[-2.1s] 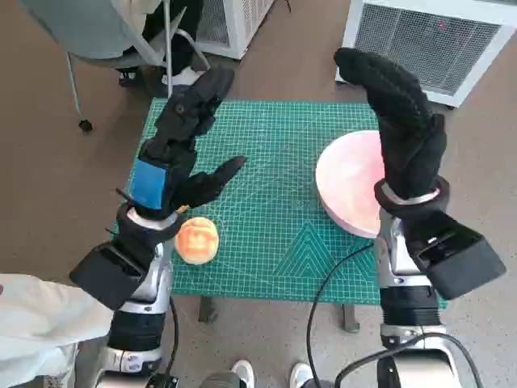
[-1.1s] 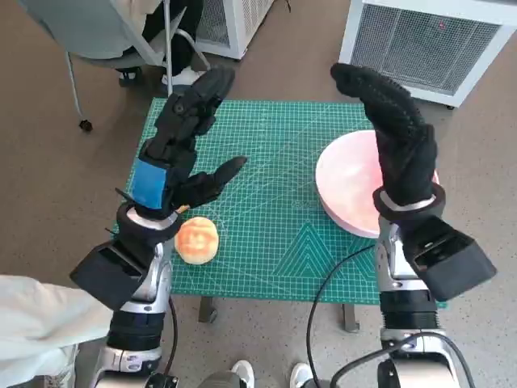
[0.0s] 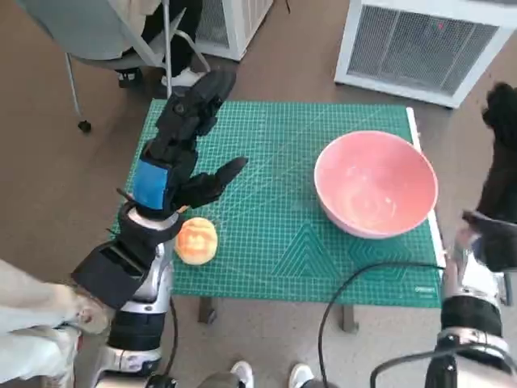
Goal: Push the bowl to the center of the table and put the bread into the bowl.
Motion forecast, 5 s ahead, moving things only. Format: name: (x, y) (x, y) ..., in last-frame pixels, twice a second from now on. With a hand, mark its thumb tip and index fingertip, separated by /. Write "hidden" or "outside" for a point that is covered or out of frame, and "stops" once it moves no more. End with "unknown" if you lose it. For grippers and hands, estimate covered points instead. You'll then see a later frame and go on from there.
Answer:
pink bowl: (376, 184) (376, 184) (371, 184) (354, 183) (329, 183) (309, 184) (300, 183) stops
left robot hand: (246, 160)/(232, 73) (244, 159)/(229, 72) (241, 157)/(225, 70) (239, 156)/(223, 70) (235, 157)/(219, 73) (227, 160)/(211, 77) (210, 162)/(193, 80) (166, 165)/(156, 87) (120, 174)/(130, 104) (122, 191)/(137, 131) (136, 200)/(152, 143)
right robot hand: (515, 141)/(497, 87) (515, 155)/(487, 133) (497, 163)/(461, 152) (460, 155)/(426, 148) (433, 140)/(399, 134) (412, 129)/(379, 126) (408, 118)/(372, 114) (427, 95)/(371, 74) (427, 105)/(340, 54) (409, 140)/(310, 79) (409, 146)/(310, 83)

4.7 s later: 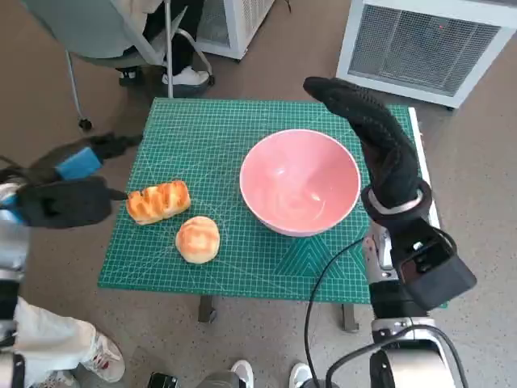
long ridged bread: (159, 202) (159, 202) (159, 202) (159, 202) (159, 201) (165, 187) (189, 133) (238, 115) (301, 136) (294, 196) (298, 186)
left robot hand: (128, 196)/(142, 138) (142, 202)/(158, 145) (150, 208)/(166, 157) (157, 213)/(175, 169) (162, 216)/(179, 175) (168, 201)/(183, 161) (190, 155)/(198, 100) (238, 141)/(252, 84) (297, 160)/(326, 113) (281, 192)/(324, 152) (272, 204)/(317, 141)
right robot hand: (406, 145)/(306, 83) (410, 147)/(312, 82) (412, 147)/(314, 82) (413, 147)/(317, 82) (414, 147)/(318, 82) (416, 146)/(319, 81) (417, 146)/(320, 81) (421, 148)/(324, 83) (426, 149)/(330, 84) (431, 151)/(335, 86) (430, 151)/(335, 86)

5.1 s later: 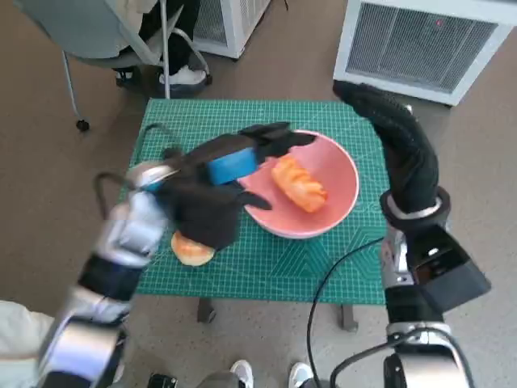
round bread bun: (197, 240) (197, 240) (197, 240) (197, 240) (197, 240) (193, 238) (194, 208) (213, 161) (272, 141) (276, 181) (281, 205)
left robot hand: (271, 207)/(315, 138) (209, 234)/(248, 158) (189, 257)/(226, 189) (193, 264)/(227, 202) (193, 265)/(227, 211) (188, 262)/(221, 219) (191, 232)/(221, 188) (212, 188)/(241, 137) (271, 165)/(306, 113) (280, 183)/(320, 135) (289, 196)/(330, 134)
right robot hand: (430, 151)/(335, 86) (430, 151)/(335, 86) (423, 154)/(330, 89) (422, 151)/(329, 86) (425, 151)/(331, 86) (428, 152)/(333, 87) (428, 152)/(333, 87) (428, 152)/(332, 86) (429, 151)/(334, 87) (435, 153)/(340, 87) (441, 154)/(348, 86)

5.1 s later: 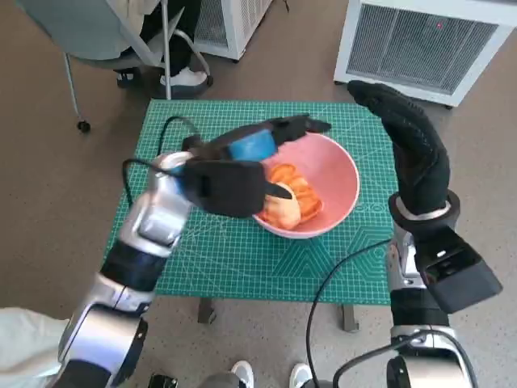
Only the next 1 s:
left robot hand: (292, 196)/(330, 127) (276, 150)/(275, 58) (258, 144)/(238, 57)
right robot hand: (443, 154)/(350, 86) (460, 133)/(368, 67) (464, 116)/(364, 46)

